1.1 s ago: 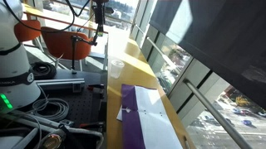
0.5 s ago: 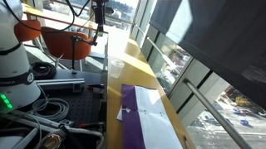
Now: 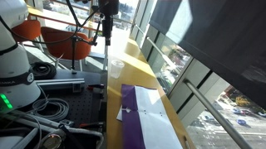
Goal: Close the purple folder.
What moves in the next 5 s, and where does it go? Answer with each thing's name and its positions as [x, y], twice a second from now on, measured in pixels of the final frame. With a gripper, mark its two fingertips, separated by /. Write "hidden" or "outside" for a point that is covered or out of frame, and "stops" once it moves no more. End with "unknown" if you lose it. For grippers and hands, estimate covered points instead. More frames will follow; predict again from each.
purple folder: [146, 118] [146, 118] [146, 118] [146, 118] [146, 118] [146, 118] [146, 116] [146, 114] [149, 114] [153, 115] [157, 112]
gripper: [108, 45]/[109, 37] [130, 81]/[127, 66] [146, 108]/[140, 89] [158, 139]/[151, 117] outside/[162, 133] outside/[163, 138] outside/[165, 140] [171, 141]/[171, 141] [178, 140]/[178, 140] [198, 117]/[198, 117] [189, 94]/[189, 94]

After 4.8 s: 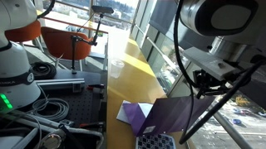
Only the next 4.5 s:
purple folder: [163, 116] [148, 107] [148, 109] [149, 111] [146, 112] [144, 112] [143, 111] [141, 113] [139, 115] [138, 115]
gripper: [199, 98]/[199, 98] [175, 97]/[175, 96] [178, 99]/[178, 98] [178, 97]/[177, 97] [172, 96]/[172, 96] [170, 96]/[165, 93] [173, 93]/[163, 84] [162, 90]/[156, 77] [158, 96]/[153, 81] [163, 93]/[157, 77]

